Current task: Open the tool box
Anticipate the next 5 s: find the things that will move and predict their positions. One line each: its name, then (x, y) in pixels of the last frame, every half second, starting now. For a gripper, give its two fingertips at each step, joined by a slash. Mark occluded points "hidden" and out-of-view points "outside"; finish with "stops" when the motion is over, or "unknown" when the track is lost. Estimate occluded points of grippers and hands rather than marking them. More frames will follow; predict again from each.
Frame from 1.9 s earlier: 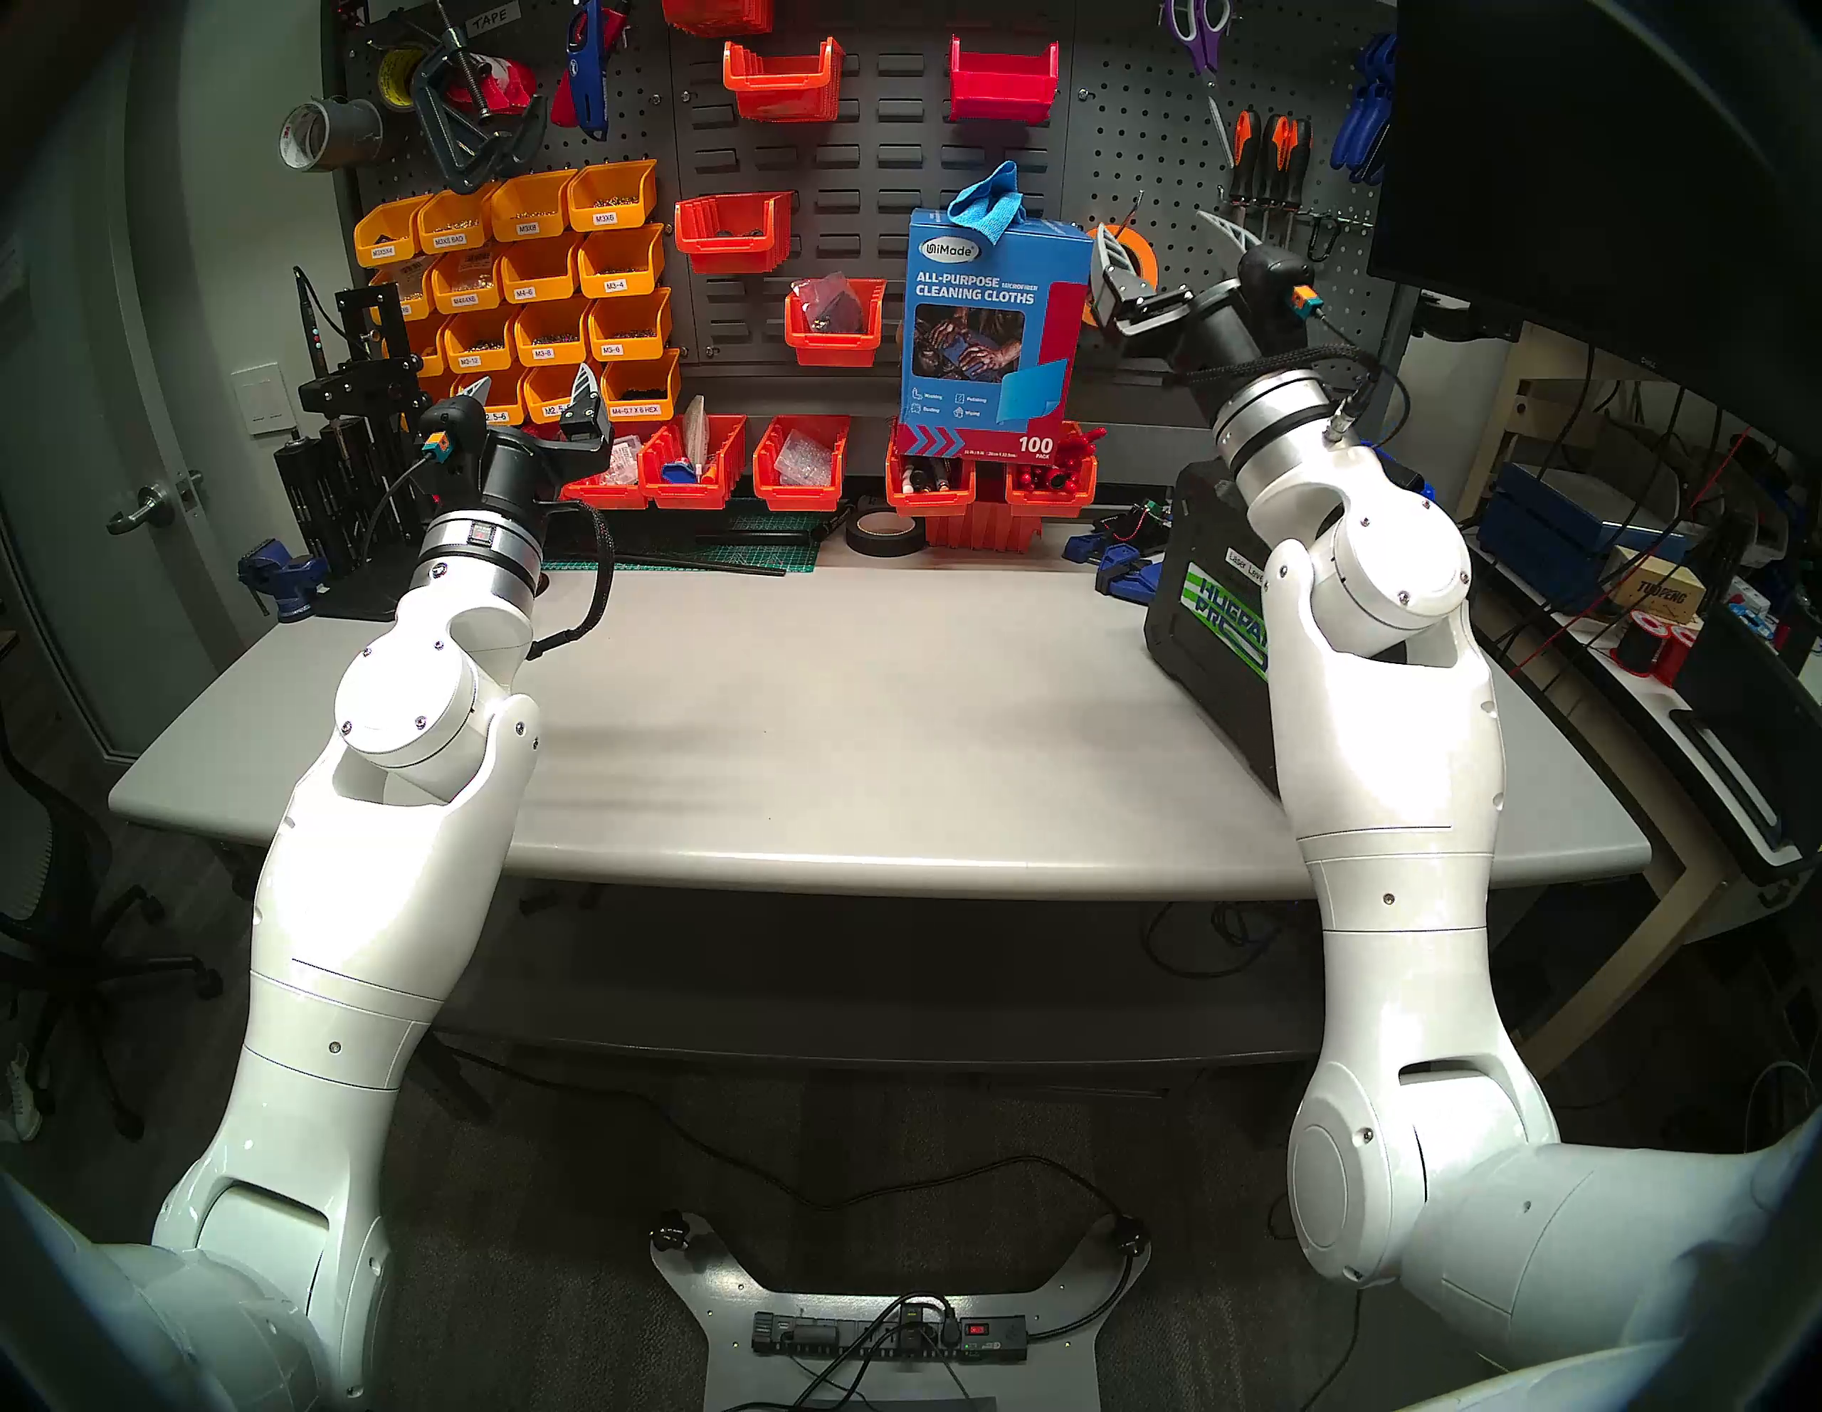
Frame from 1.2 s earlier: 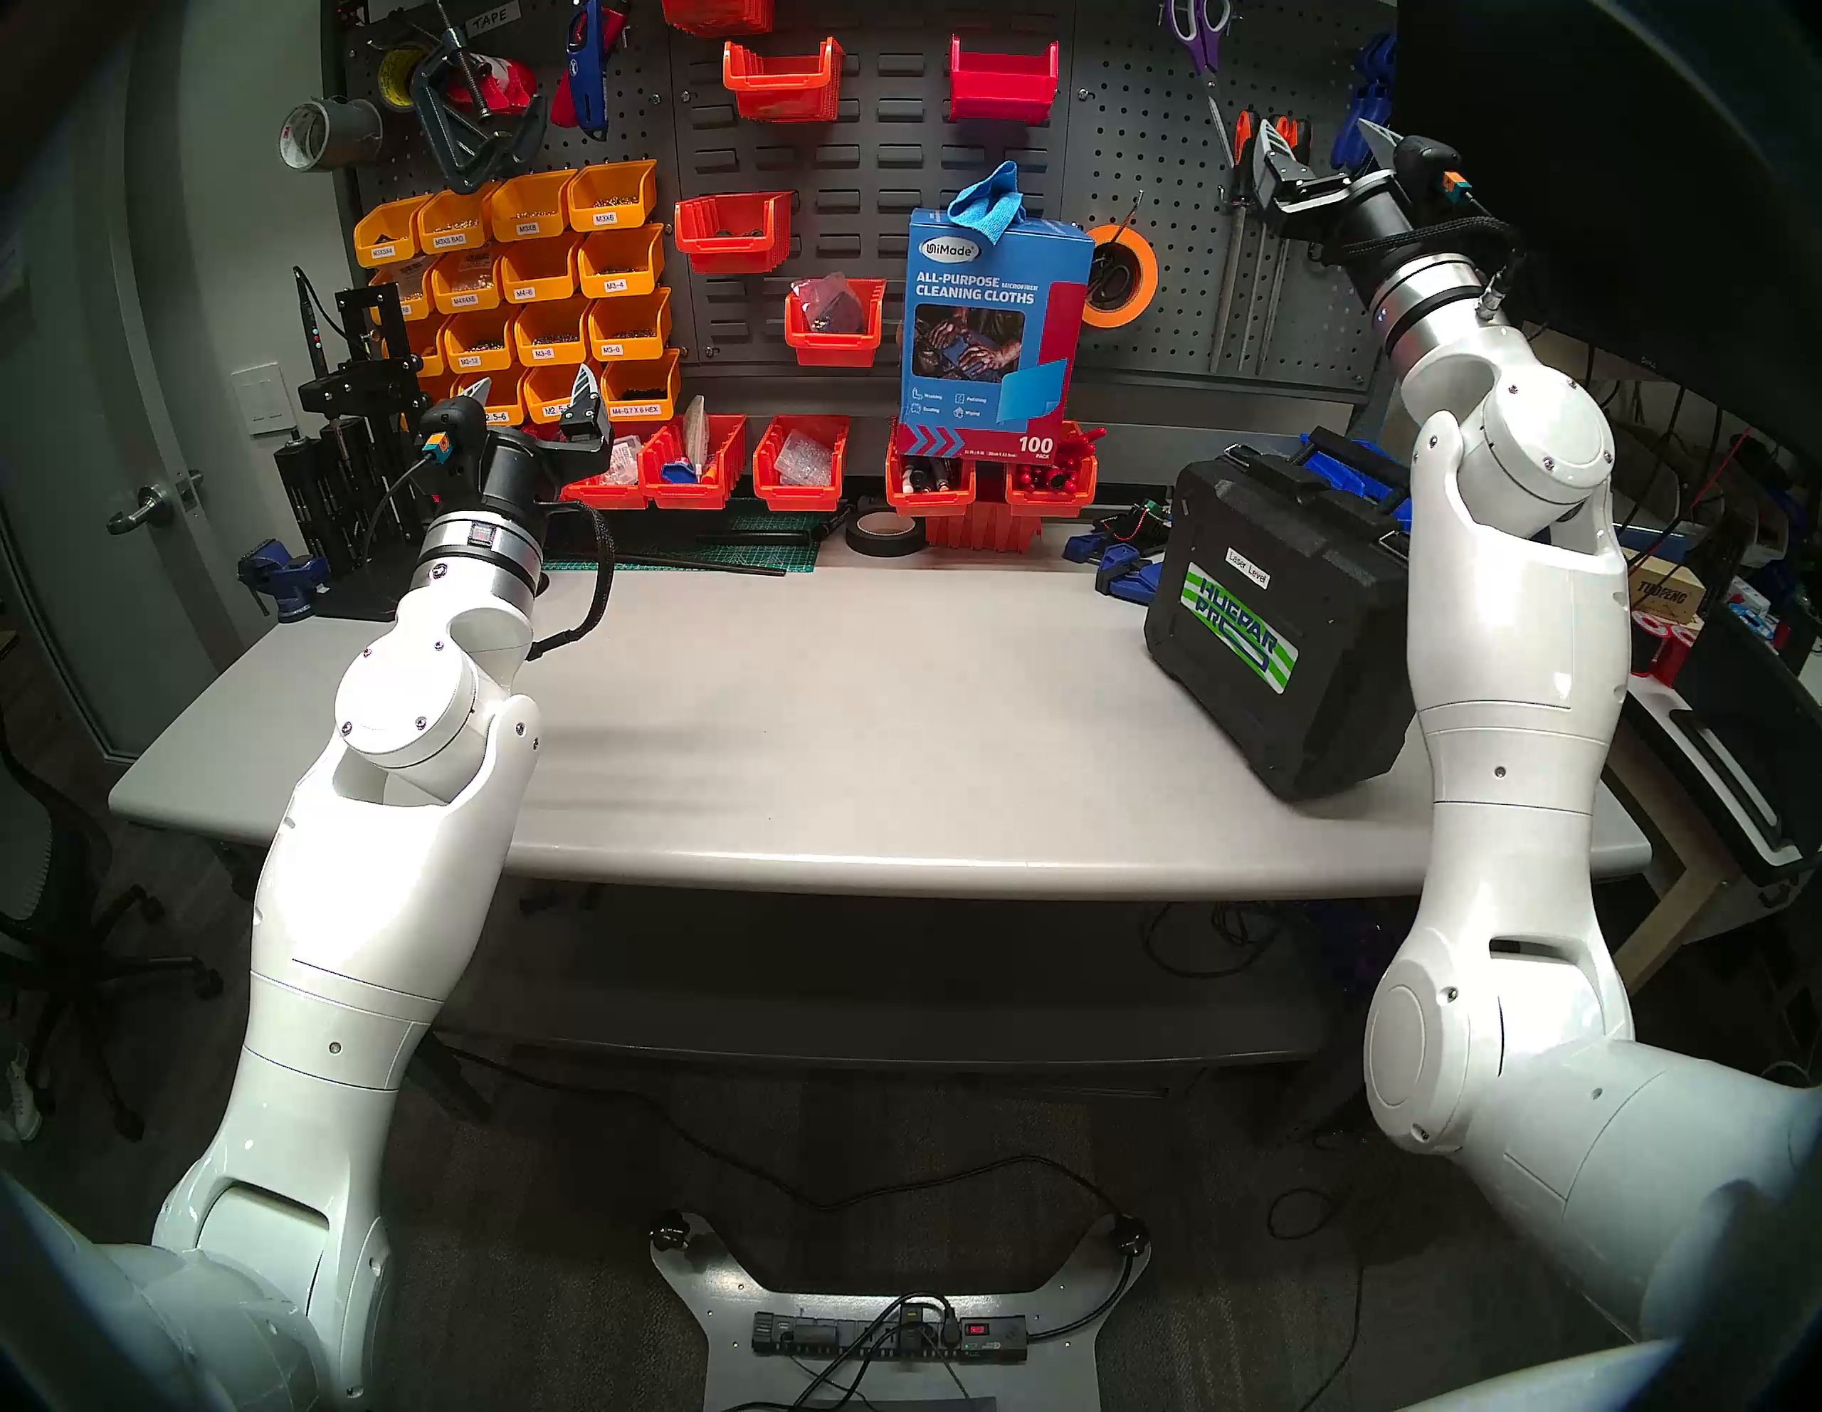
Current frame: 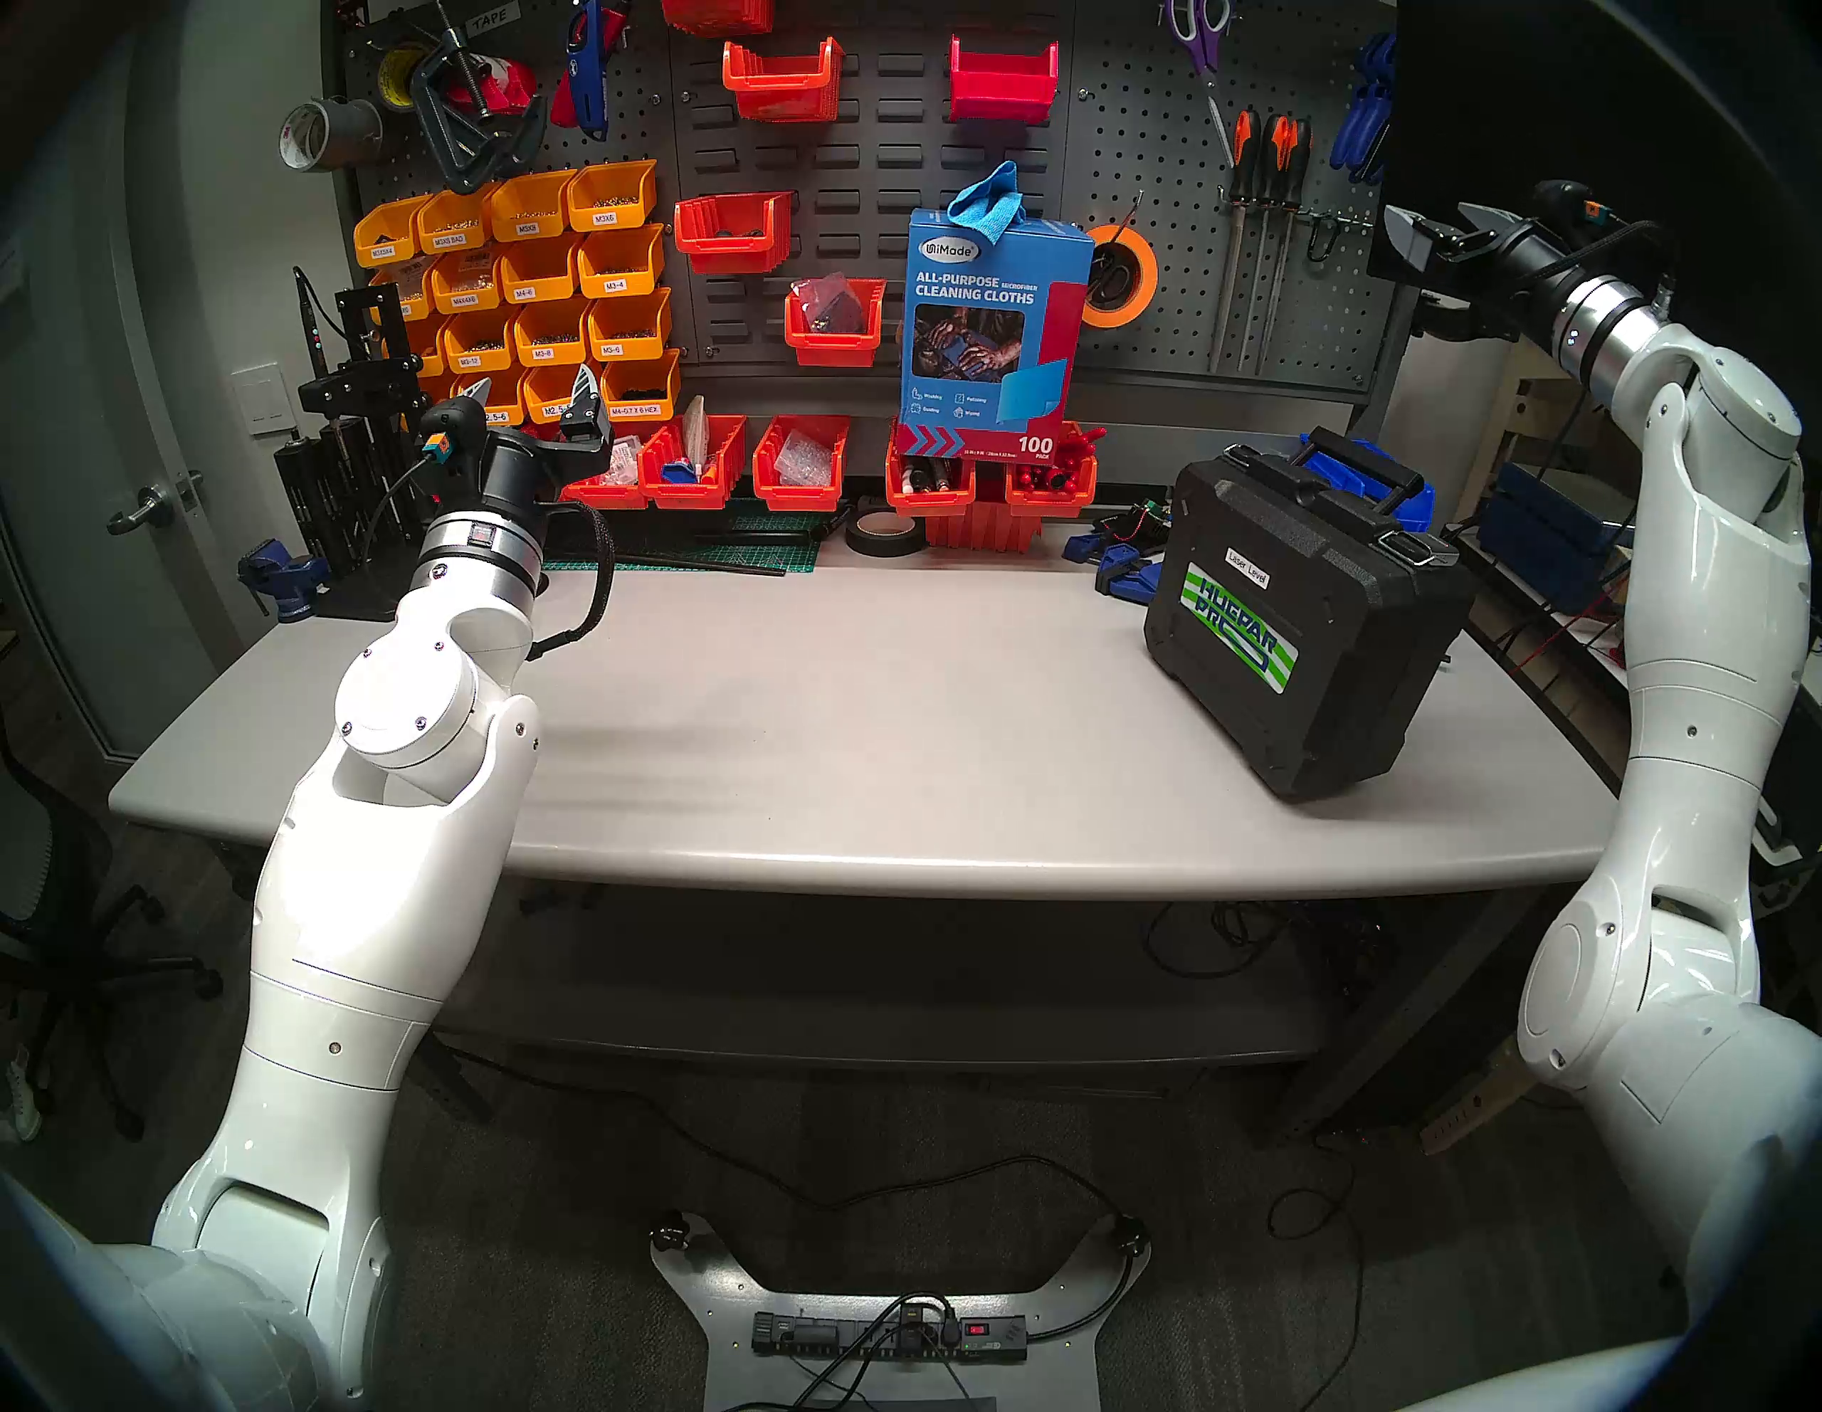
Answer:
robot's right gripper: (1498, 229)/(1434, 226) (1517, 298)/(1453, 302) (1497, 360)/(1434, 360) (1462, 422)/(1393, 426) (1482, 450)/(1411, 458) (1477, 465)/(1407, 474) (1445, 472)/(1375, 483) (1453, 465)/(1390, 475) (1448, 467)/(1378, 478) (1448, 478)/(1377, 491) (1440, 476)/(1425, 479)

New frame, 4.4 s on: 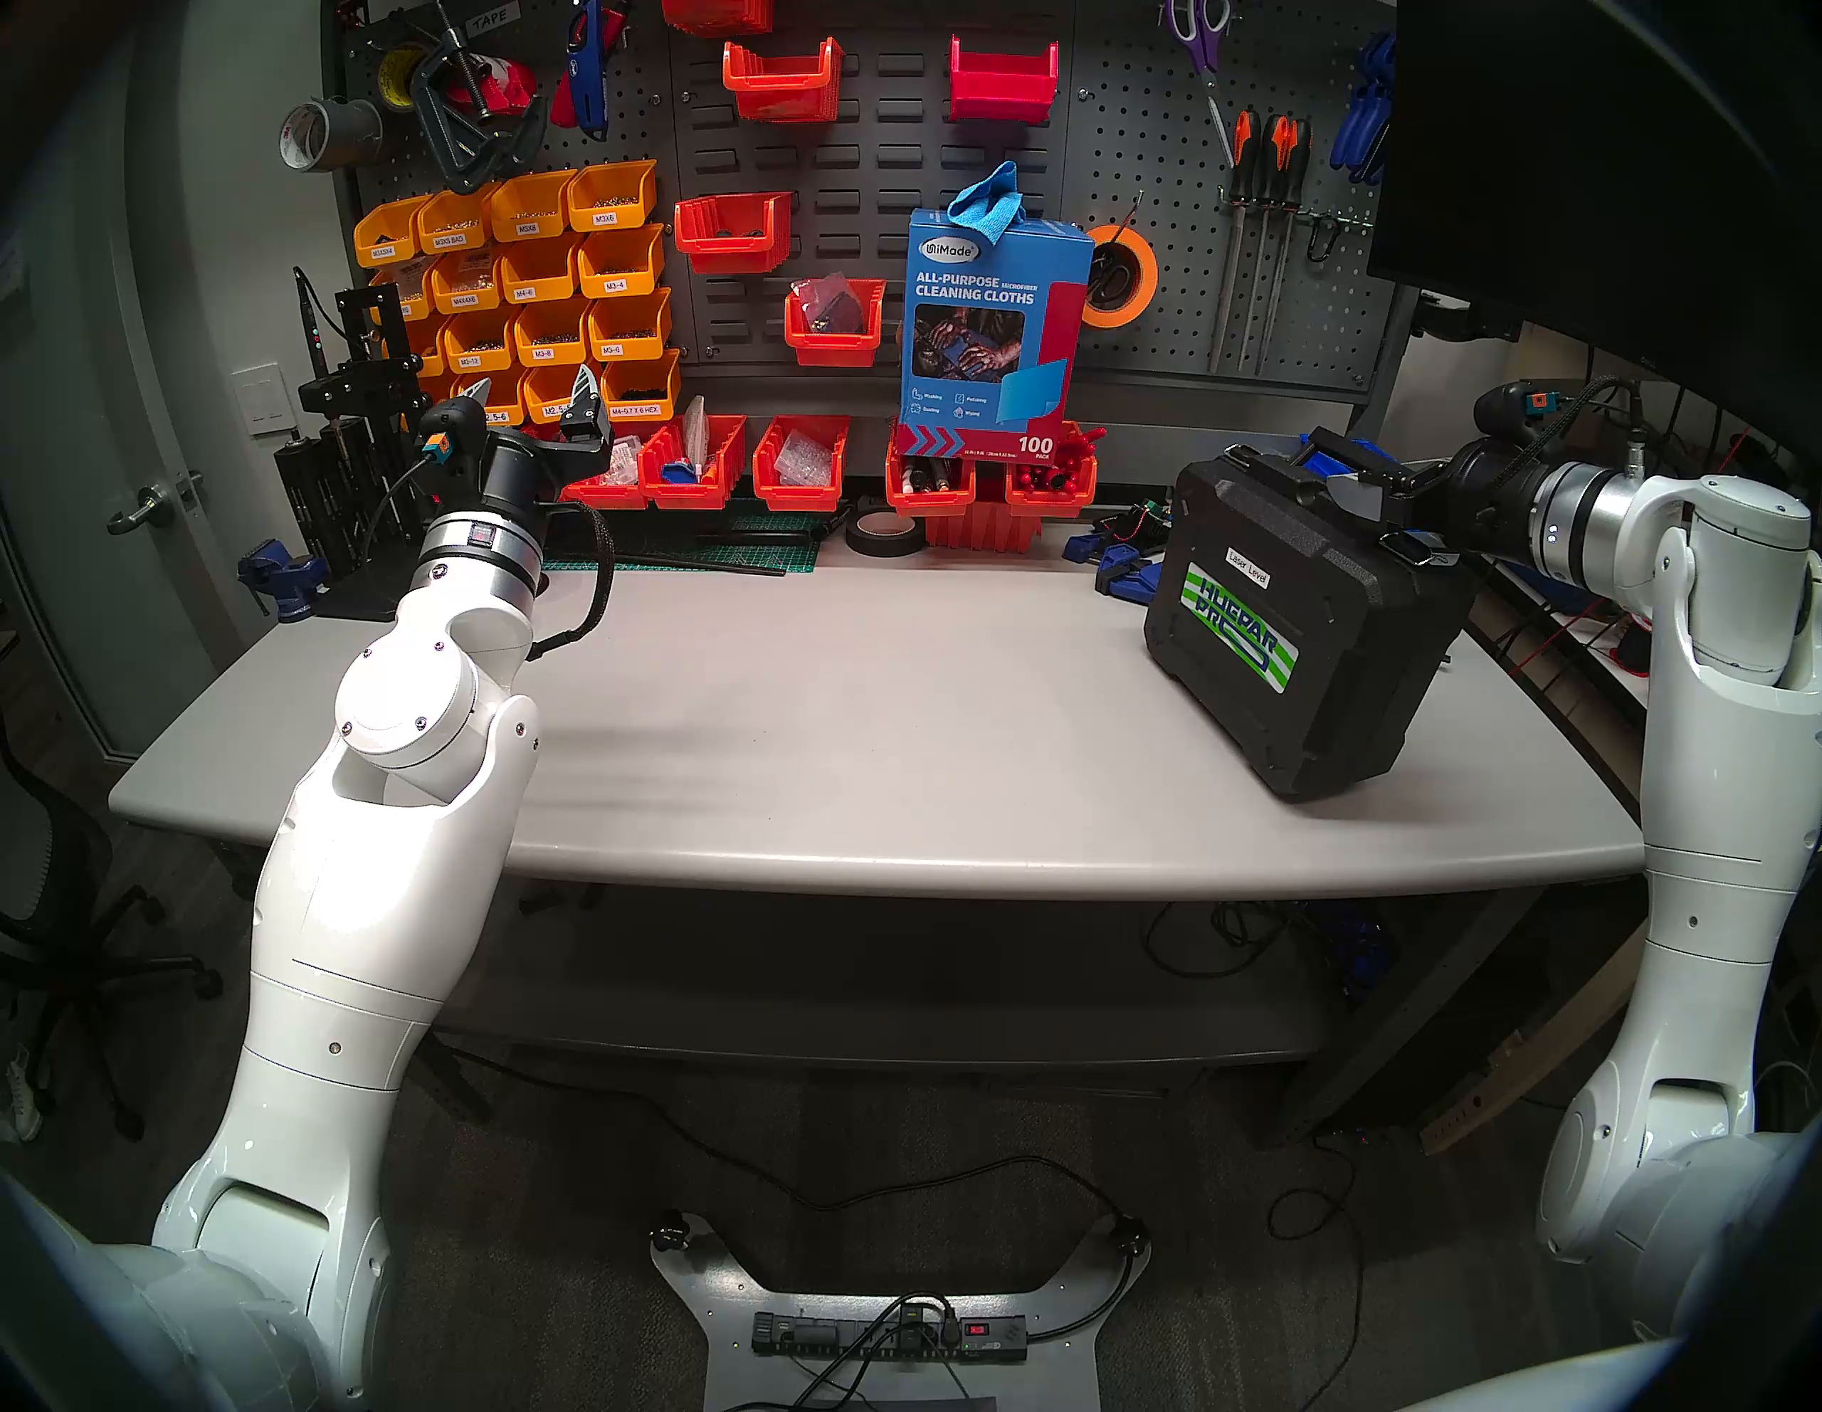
black tool box: (1307, 618) (1315, 618) (1295, 601) (1228, 605) (1161, 609) (1175, 634) (1209, 666) stops
robot's right gripper: (1445, 476)/(1375, 489) (1437, 479)/(1423, 481) (1393, 455)/(1380, 459) (1272, 452)/(1261, 461) (1206, 536)/(1198, 546) (1250, 636)/(1245, 645) (1259, 719)/(1253, 729) (1223, 716)/(1216, 724) (1220, 701)/(1209, 711) (1266, 656)/(1200, 717) (1325, 565)/(1249, 619)

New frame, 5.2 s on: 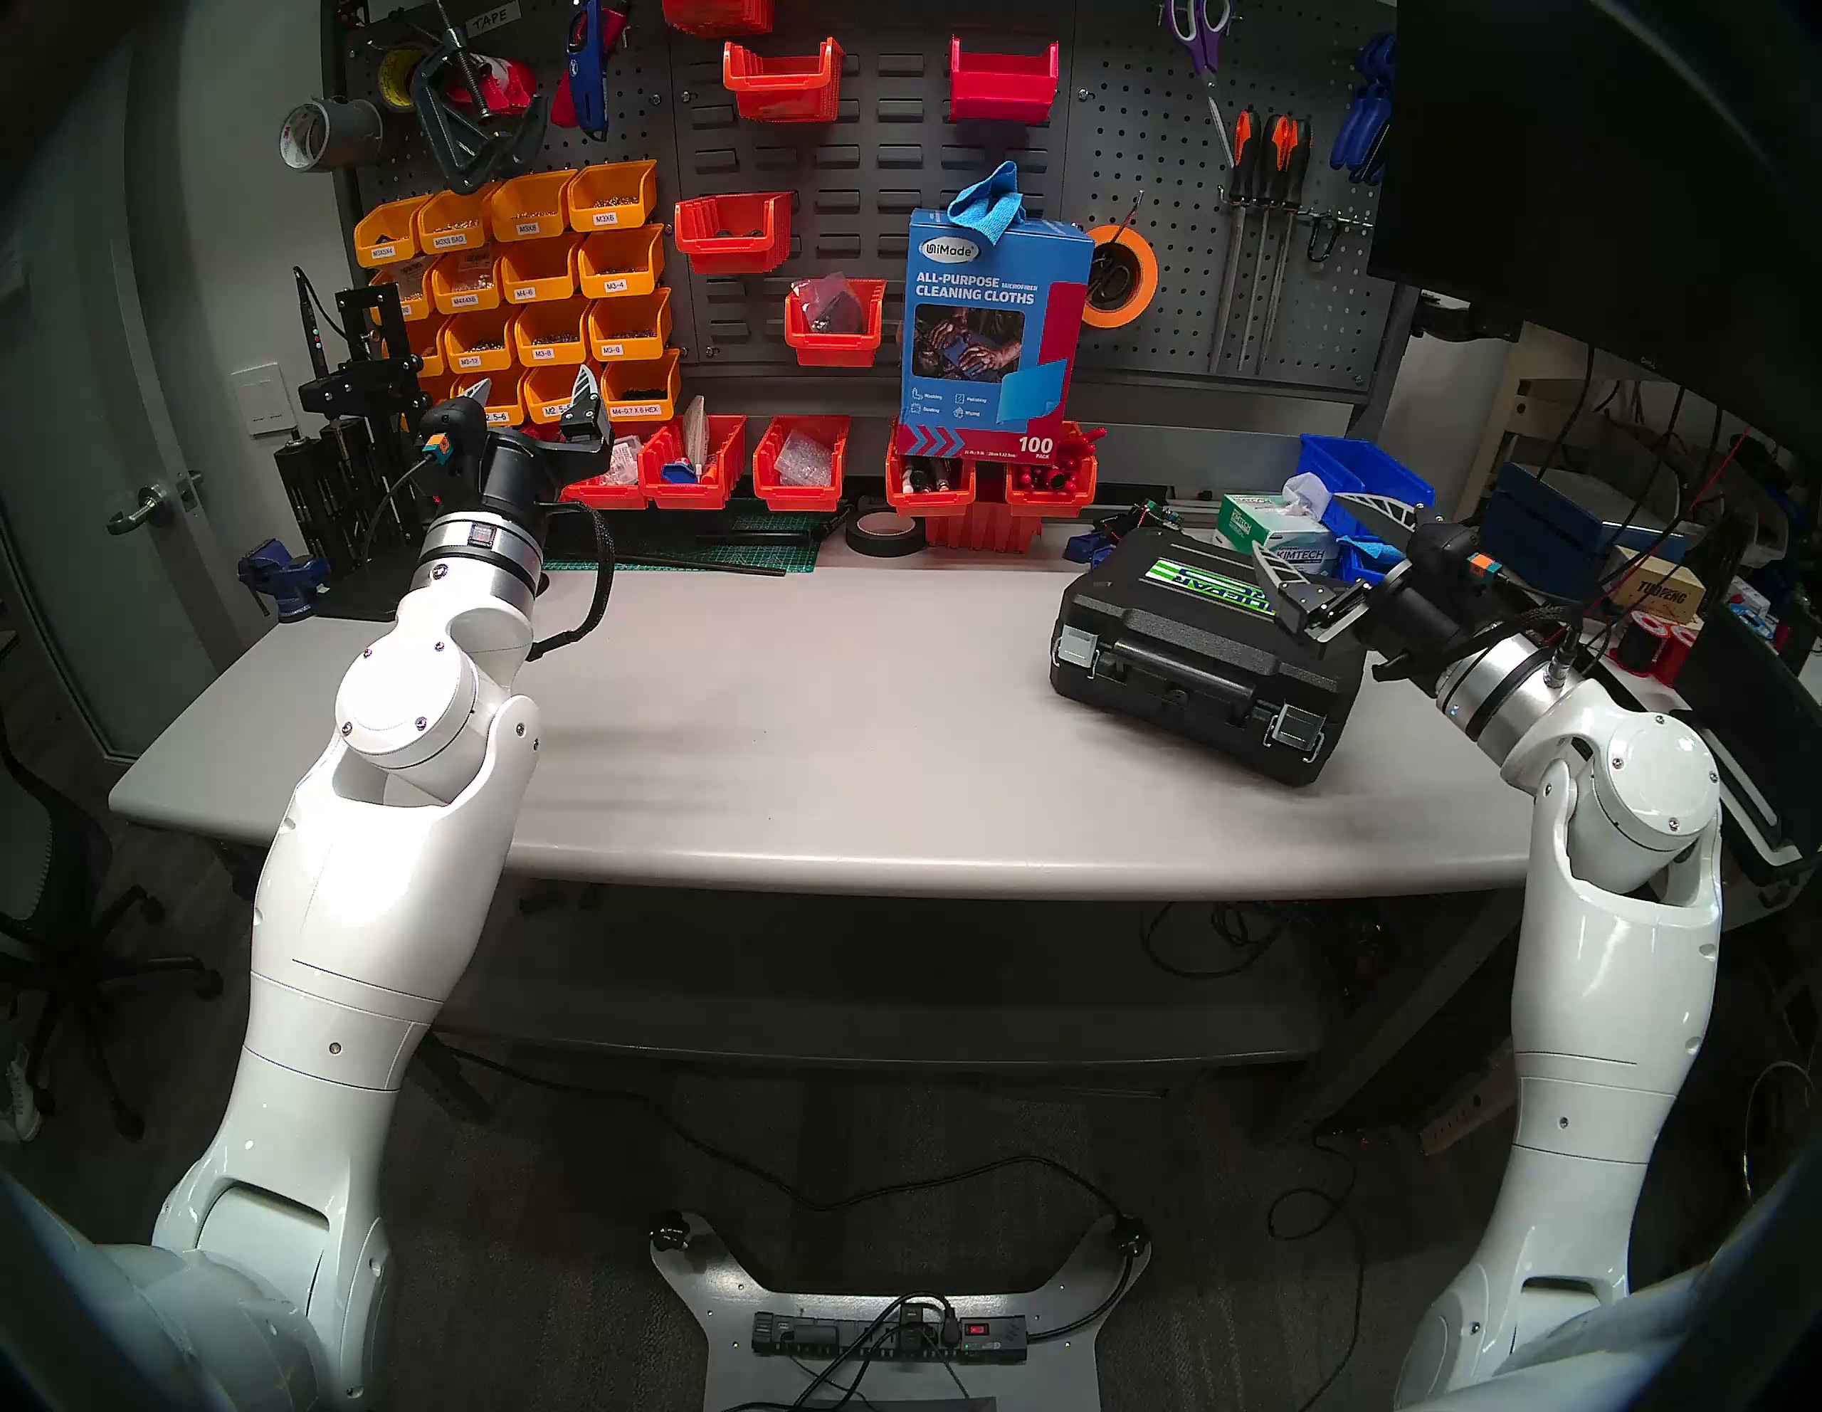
robot's left gripper: (476, 405)/(573, 394) (476, 405)/(573, 394) (522, 348)/(621, 350) (630, 349)/(721, 392) (789, 478)/(853, 563) (853, 510)/(892, 615) (950, 566)/(957, 691) (997, 501)/(1018, 625) (1026, 613)/(1018, 723) (1034, 666)/(1010, 764) (1070, 643)/(1049, 739)
robot's right gripper: (1374, 528)/(1294, 574) (1465, 484)/(1377, 513) (1475, 473)/(1385, 500) stops

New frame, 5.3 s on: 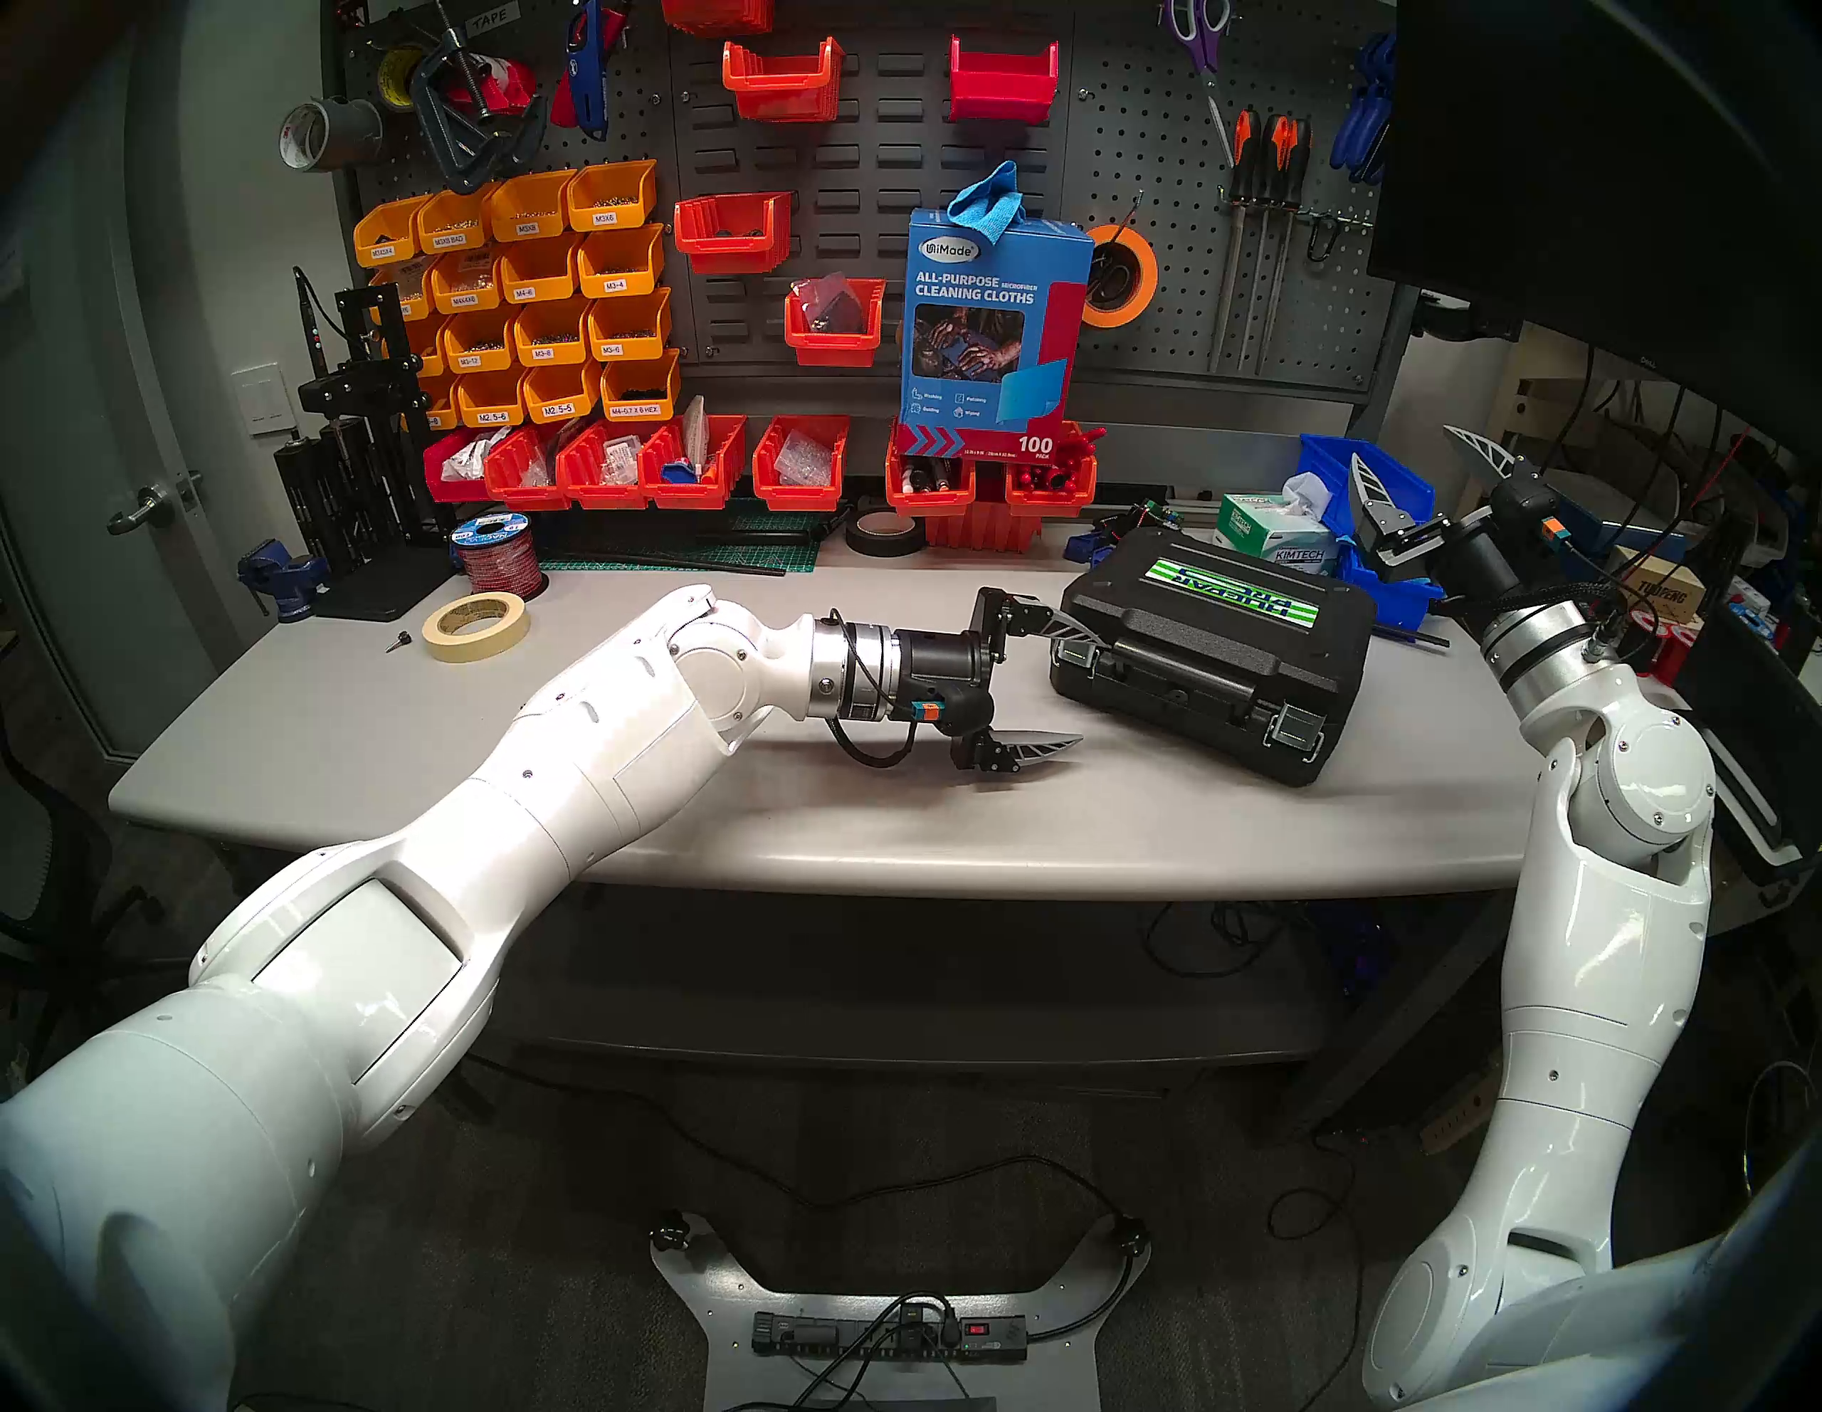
robot's left gripper: (1060, 638)/(1039, 728) (1054, 608)/(1037, 693) (1055, 635)/(1033, 712) (1043, 619)/(1024, 691) (1056, 619)/(1037, 686) (1060, 615)/(1037, 680) (1045, 624)/(1032, 660) (1041, 654)/(1040, 659) (1037, 641)/(1017, 712) (983, 554)/(999, 645) (767, 363)/(854, 444)

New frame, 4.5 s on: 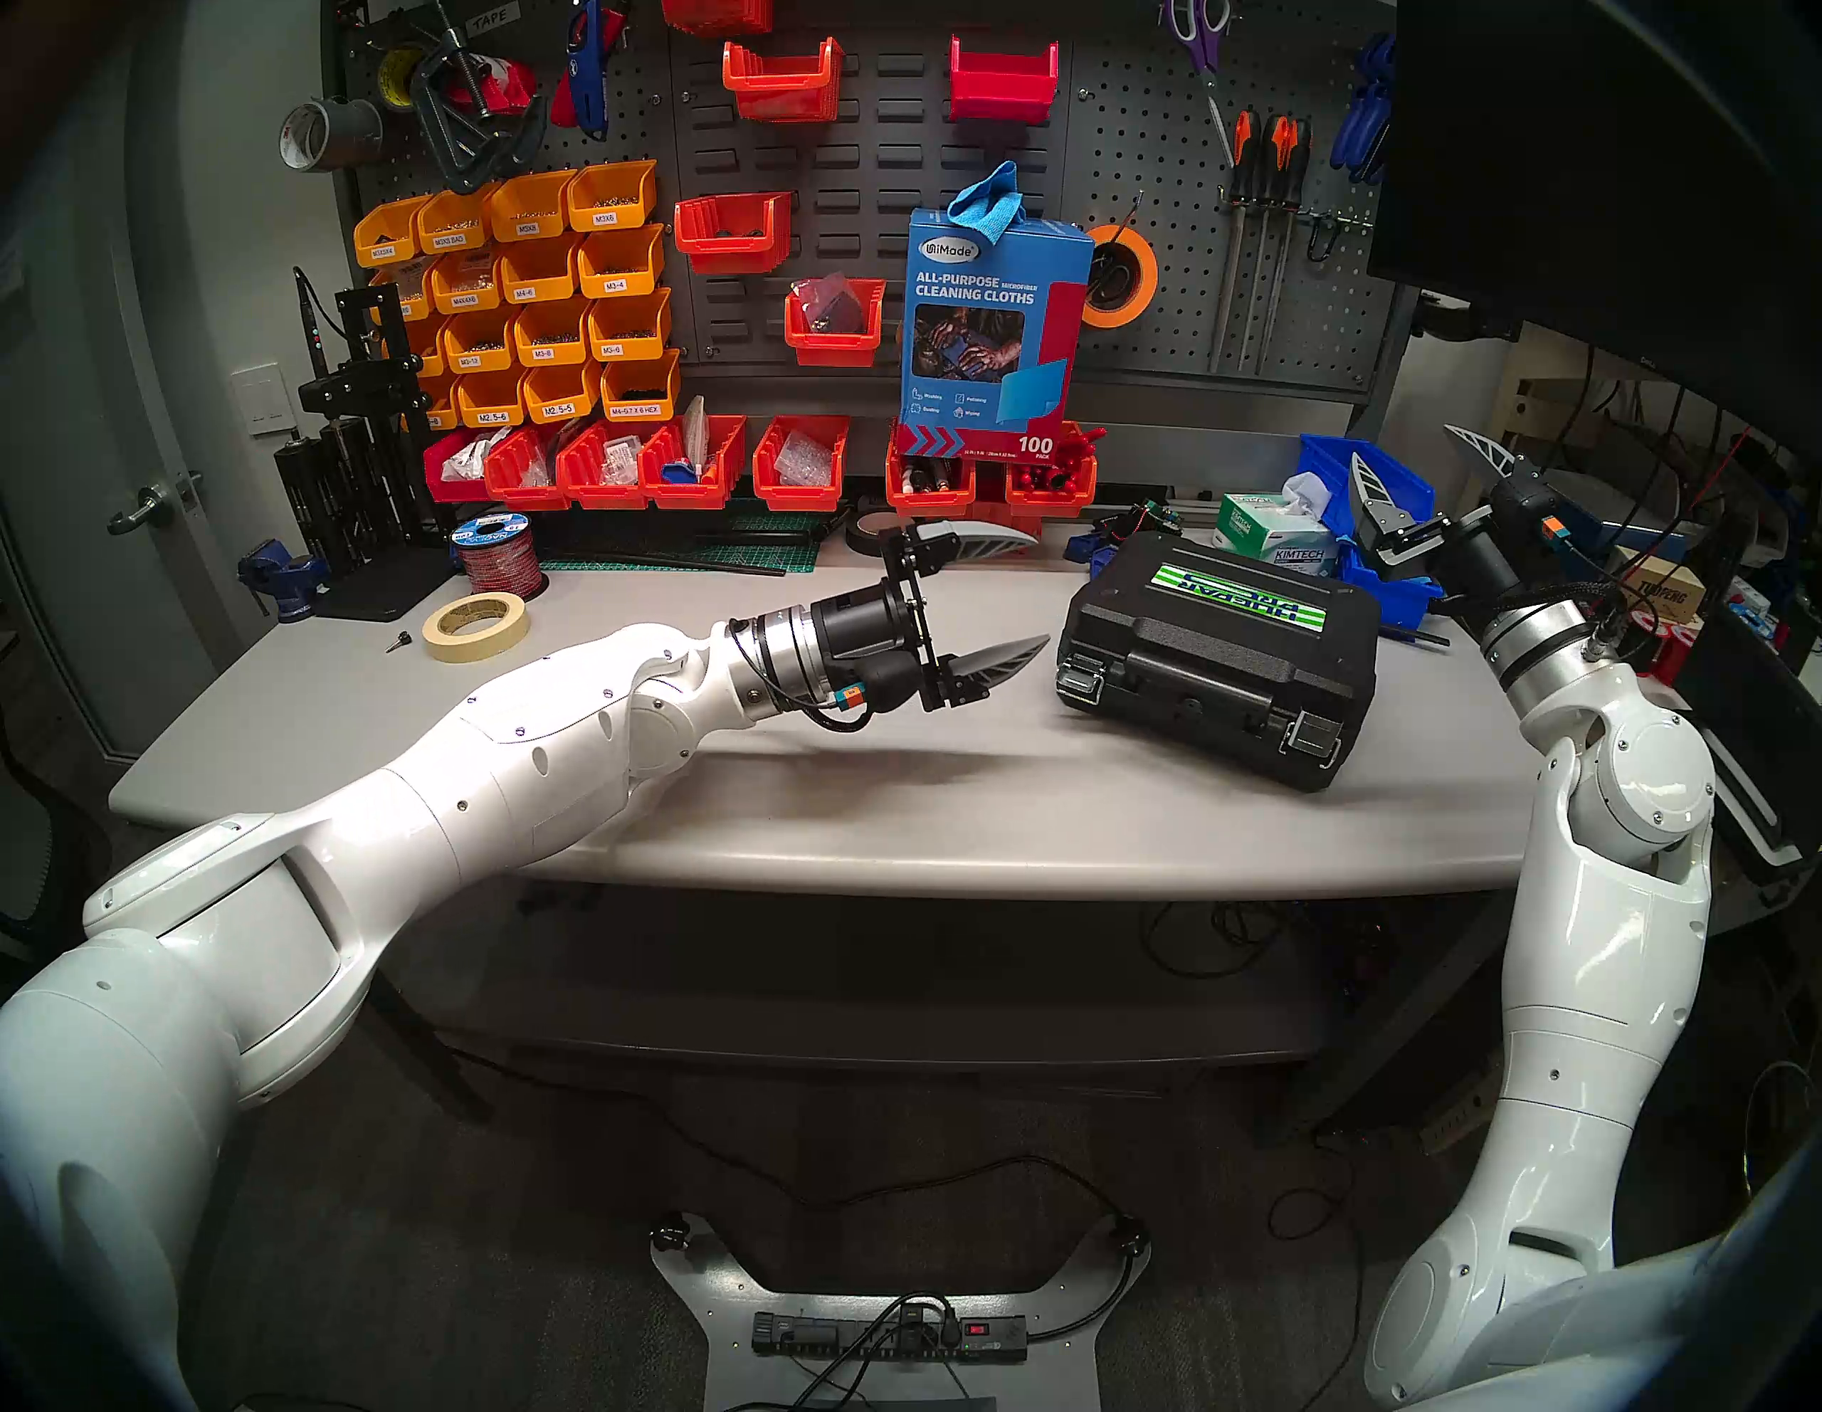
robot's left gripper: (983, 554)/(999, 645) (767, 363)/(854, 444) (698, 353)/(800, 409) (700, 365)/(797, 419) stops
robot's right gripper: (1479, 465)/(1388, 492) (1479, 466)/(1388, 493) (1479, 466)/(1388, 492) (1446, 438)/(1360, 480) (1487, 480)/(1410, 539) (1469, 602)/(1406, 693) (1389, 721)/(1341, 832) (1378, 754)/(1340, 868) (1389, 719)/(1341, 824) (1391, 710)/(1345, 811) (1398, 727)/(1356, 824)

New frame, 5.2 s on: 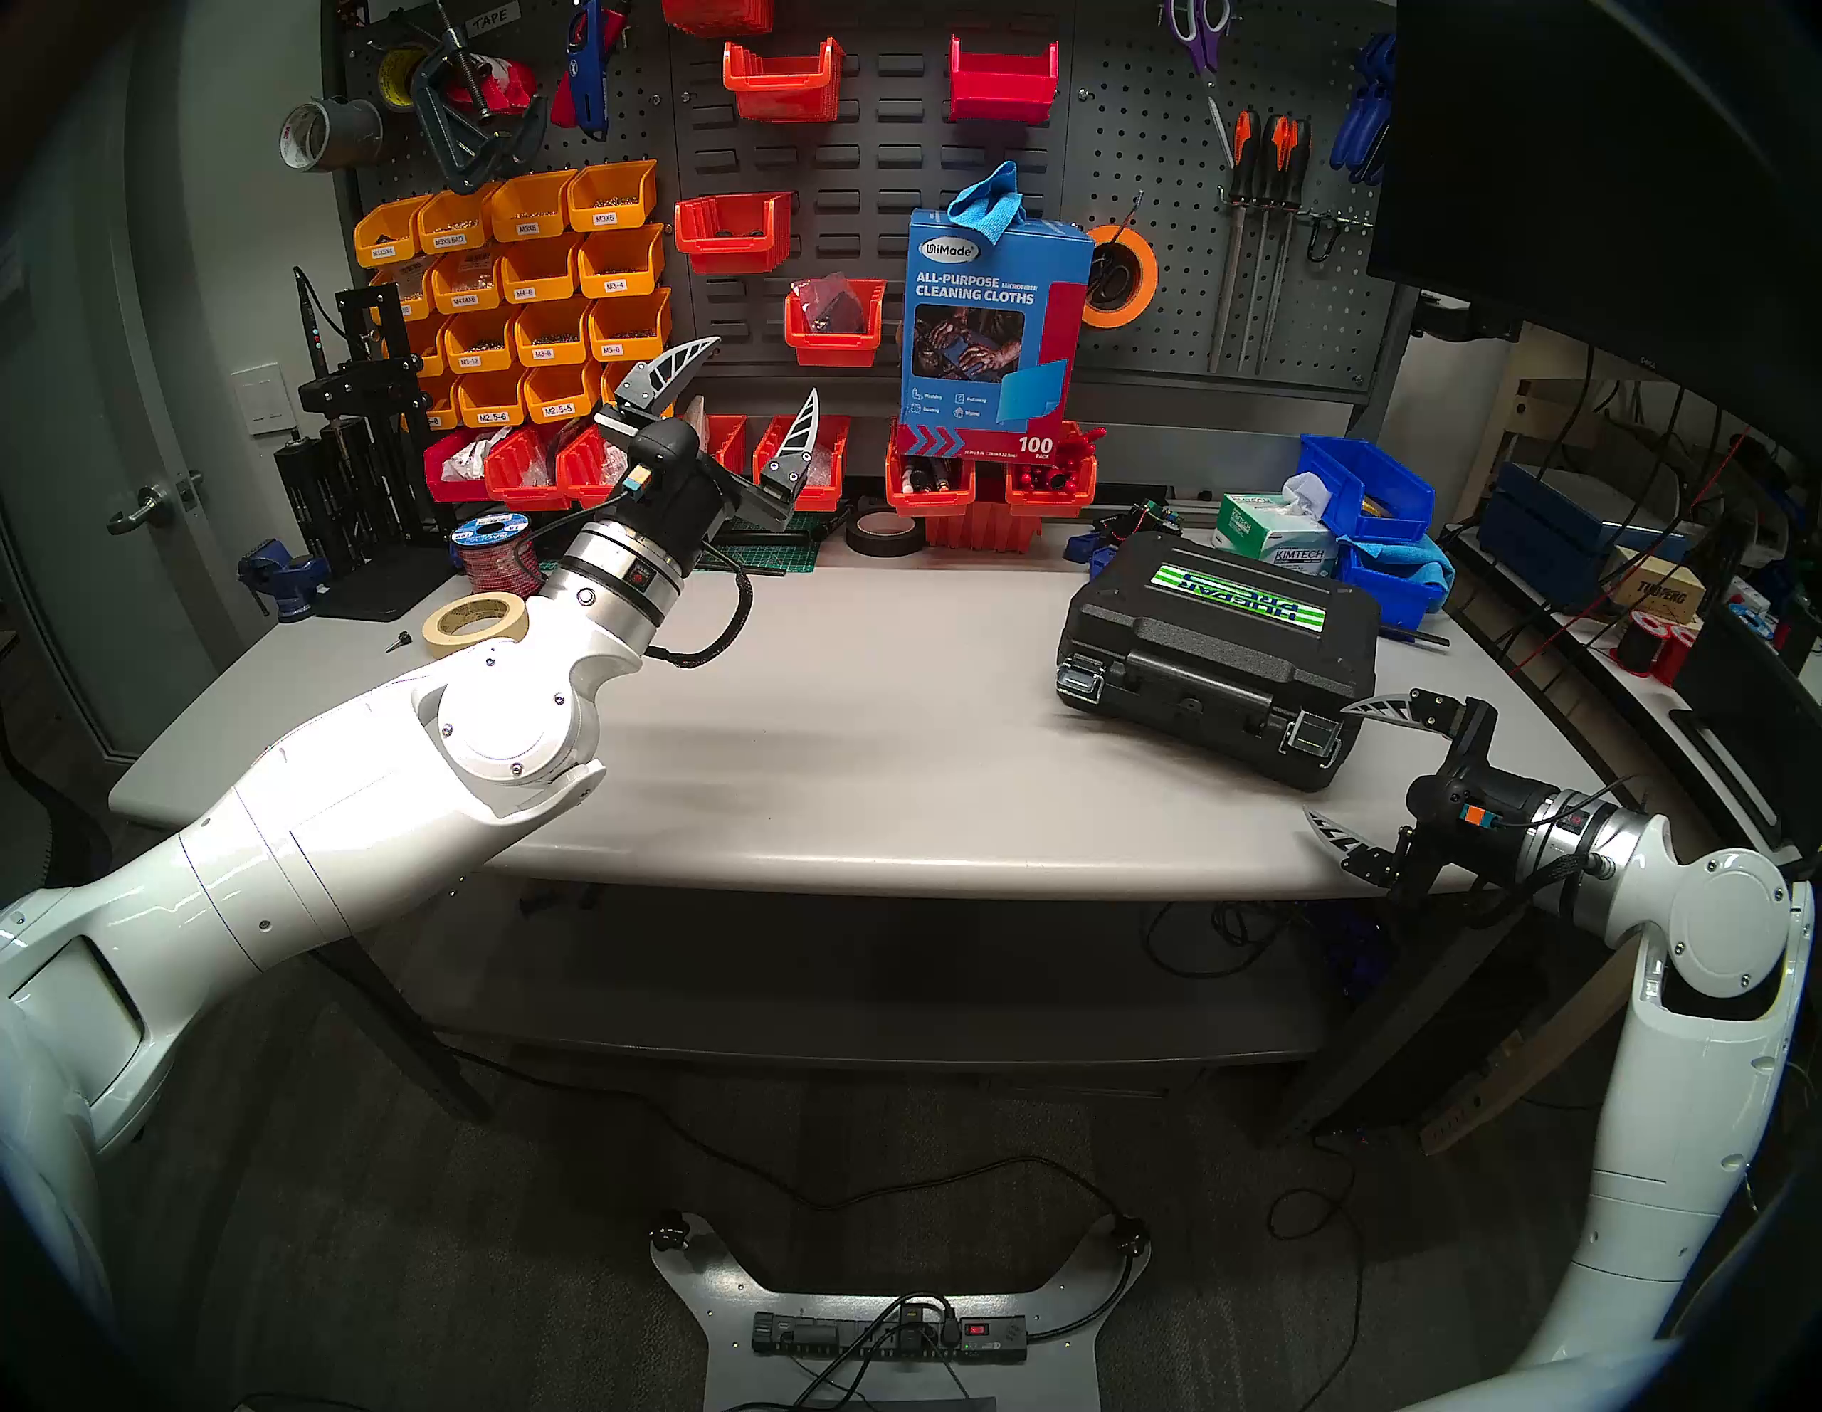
robot's right gripper: (1391, 730)/(1351, 826) (1379, 726)/(1341, 822) (1363, 749)/(1362, 752) (1338, 813)/(1337, 816) (1327, 846)/(1326, 849) (1305, 751)/(1304, 753) (1311, 689)/(1284, 749) (1317, 693)/(1296, 740) (1305, 681)/(1287, 720) (1308, 672)/(1285, 723) (1315, 664)/(1288, 723)

